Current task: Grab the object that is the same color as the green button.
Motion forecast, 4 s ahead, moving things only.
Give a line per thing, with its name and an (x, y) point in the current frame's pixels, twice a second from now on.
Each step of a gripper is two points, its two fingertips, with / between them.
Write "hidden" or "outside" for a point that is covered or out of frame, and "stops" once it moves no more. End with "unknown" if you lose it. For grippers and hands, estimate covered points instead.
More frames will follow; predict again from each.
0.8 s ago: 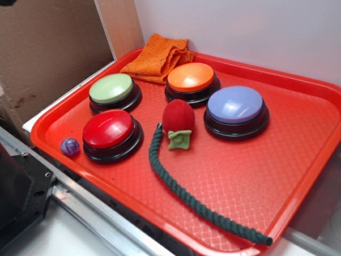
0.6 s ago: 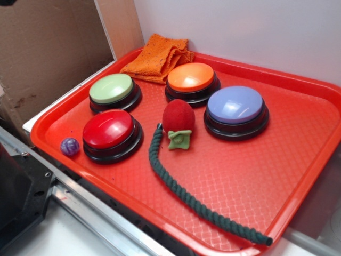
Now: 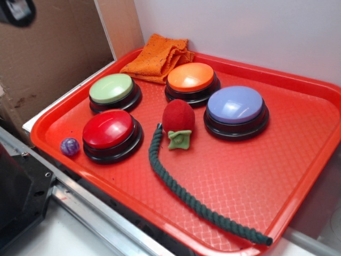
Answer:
dark green rope: (192, 202) (192, 202) (192, 202) (192, 202) (192, 202) (187, 207) (172, 205) (130, 136) (95, 76)
robot's right gripper: outside/(24, 21) (38, 69)/(80, 70) (88, 132)/(137, 121) (134, 177)/(182, 173) (152, 188)/(200, 185) (159, 188)/(186, 186) (156, 176)/(170, 177) (135, 120)/(148, 122) (101, 39)/(112, 40)

